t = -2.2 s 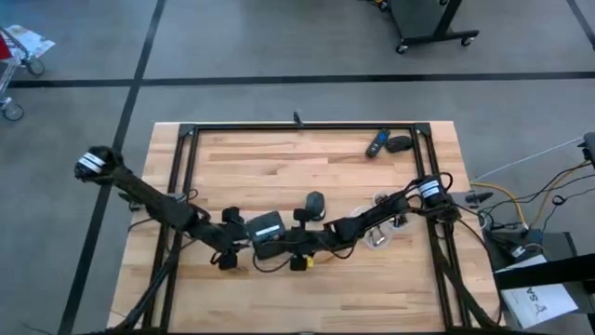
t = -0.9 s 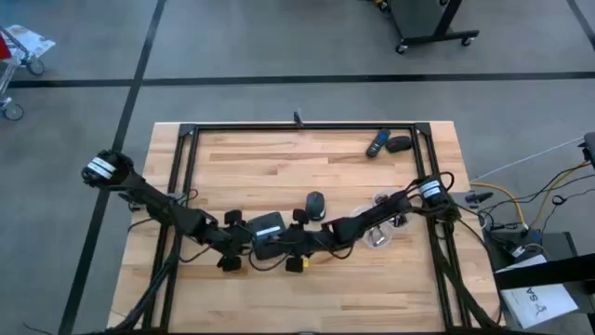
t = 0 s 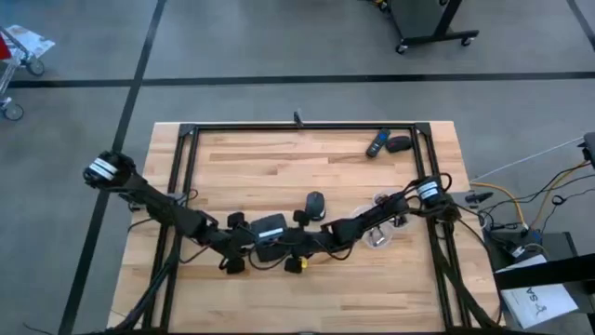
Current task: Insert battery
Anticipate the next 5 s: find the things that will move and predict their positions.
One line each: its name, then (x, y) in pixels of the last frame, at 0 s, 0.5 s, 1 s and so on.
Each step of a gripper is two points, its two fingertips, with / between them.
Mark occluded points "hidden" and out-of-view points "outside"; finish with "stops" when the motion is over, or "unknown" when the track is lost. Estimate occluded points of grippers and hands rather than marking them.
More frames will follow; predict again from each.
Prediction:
calculator: (271, 237) (272, 239) (274, 241) (279, 242) (282, 240) (283, 236) stops
left gripper: (261, 242)/(261, 247) (263, 242)/(263, 247) (263, 241)/(263, 246) (266, 238)/(267, 245) (271, 237)/(272, 244) (275, 237)/(277, 243) (277, 236)/(279, 242) (277, 235)/(279, 240) (277, 234)/(279, 240) (275, 233)/(277, 239) (275, 232)/(274, 237)
right gripper: (266, 240)/(267, 245) (267, 241)/(267, 246) (269, 244)/(270, 249) (271, 243)/(272, 248) (272, 240)/(273, 245) (272, 238)/(273, 242) (273, 236)/(274, 241) (274, 235)/(275, 240) (274, 236)/(275, 241) (274, 241)/(275, 246) (284, 247)/(286, 250)

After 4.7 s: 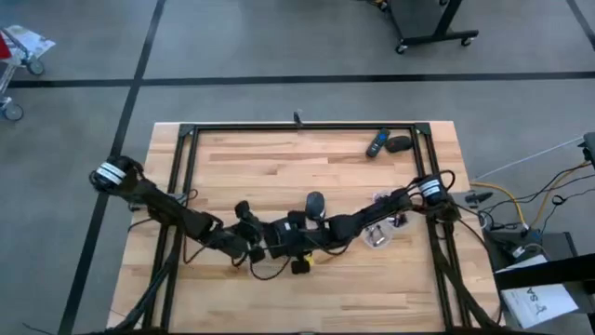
calculator: (284, 237) (286, 235) (287, 236) (289, 241) (284, 245) (287, 234) (287, 226) (279, 222) (270, 219) stops
left gripper: (274, 233)/(275, 238) (275, 231)/(273, 235) (278, 233)/(275, 237) (281, 235)/(277, 240) (277, 237)/(273, 242) (271, 233)/(269, 238) (264, 230)/(264, 235) (254, 231)/(253, 235) (244, 232)/(243, 236) stops
right gripper: (275, 244)/(276, 248) (290, 248)/(293, 251) (299, 252)/(303, 253) (297, 251)/(301, 253) (287, 250)/(291, 253) (285, 238)/(289, 241) (283, 227)/(286, 230) (279, 221)/(283, 224) (276, 214)/(279, 217) (274, 214)/(278, 217) (271, 216)/(282, 220)

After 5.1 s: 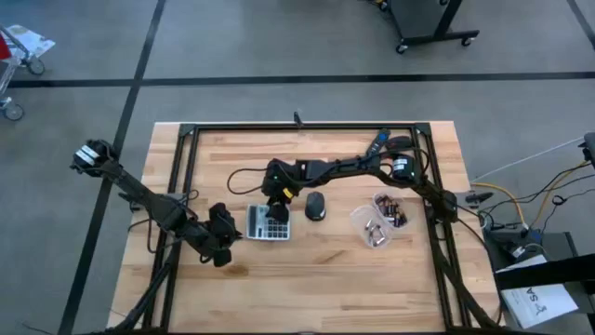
calculator: (269, 222) (269, 222) (269, 222) (267, 222) (261, 222) (254, 225) (247, 227) (241, 225) (238, 214) (235, 205) (235, 205)
left gripper: (244, 234)/(243, 238) (240, 236)/(239, 240) (237, 238)/(236, 242) (234, 240)/(233, 244) (234, 240)/(233, 244) (244, 241)/(243, 245) (253, 242)/(252, 246) (256, 238)/(255, 243) (251, 229)/(250, 233) (250, 219)/(249, 223) (267, 206)/(266, 209)
right gripper: (271, 217)/(283, 221) (274, 218)/(282, 223) (278, 219)/(282, 225) (279, 221)/(280, 227) (271, 223)/(271, 229) (268, 224)/(268, 229) (264, 225)/(265, 230) (265, 228)/(266, 232) (273, 234)/(274, 238) (279, 239)/(279, 243) (273, 243)/(273, 247)

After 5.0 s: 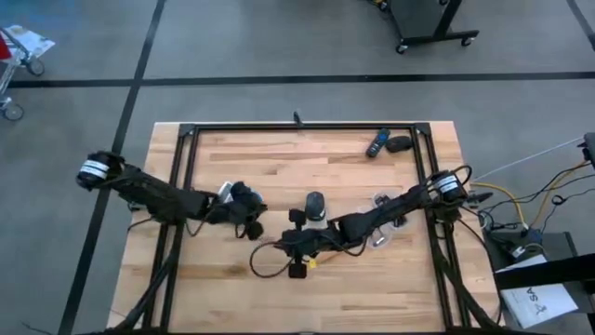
calculator: (235, 205) (235, 205) (217, 206) (211, 207) stops
left gripper: (267, 206)/(266, 209) (251, 207)/(249, 210) (232, 210)/(231, 213) (251, 213)/(250, 216) (266, 212)/(267, 218) (269, 209)/(273, 220) stops
right gripper: (273, 243)/(273, 247) (276, 241)/(276, 245) (282, 241)/(282, 245) (300, 222)/(304, 222) (307, 207)/(319, 206) (307, 205)/(324, 203) (305, 206)/(325, 204) (303, 206)/(325, 205) (304, 206)/(325, 206) (304, 206)/(324, 206) (300, 207)/(320, 208)

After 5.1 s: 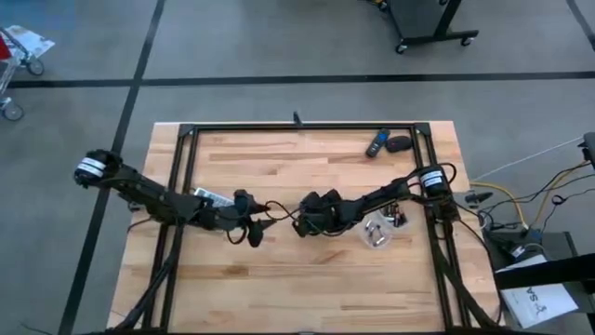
computer mouse with gray underside: (310, 207) (307, 216) (304, 226) (300, 233) (295, 237) (291, 239) (288, 241) (284, 246) (284, 242) (284, 236) (284, 229)
left gripper: (271, 208)/(277, 221) (280, 217)/(281, 230) (288, 225)/(286, 239) (294, 231)/(289, 246) (295, 235)/(292, 250) (293, 235)/(290, 250) (290, 236)/(288, 250) (288, 240)/(287, 253) (286, 235)/(284, 248) (284, 228)/(281, 243) (285, 220)/(280, 237)
right gripper: (299, 207)/(319, 208) (297, 216)/(316, 218) (295, 225)/(313, 228) (292, 231)/(308, 237) (289, 232)/(301, 243) (286, 234)/(296, 246) (284, 235)/(292, 248) (282, 237)/(290, 251) (284, 230)/(288, 248) (286, 221)/(285, 243) (287, 216)/(283, 239)

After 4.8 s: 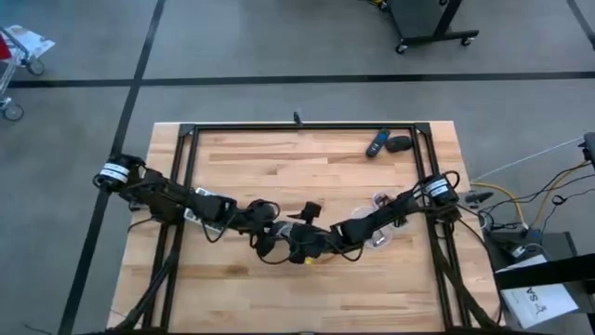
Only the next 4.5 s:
computer mouse with gray underside: (284, 232) (284, 225) (283, 222) (281, 221) (281, 221) (280, 221) (280, 221) stops
left gripper: (284, 223)/(280, 239) (286, 214)/(281, 234) (287, 211)/(282, 233) (286, 210)/(281, 233) (281, 211)/(281, 234) (269, 216)/(280, 235) (270, 214)/(281, 234) (276, 211)/(283, 234) (280, 210)/(283, 232) (285, 208)/(283, 231)

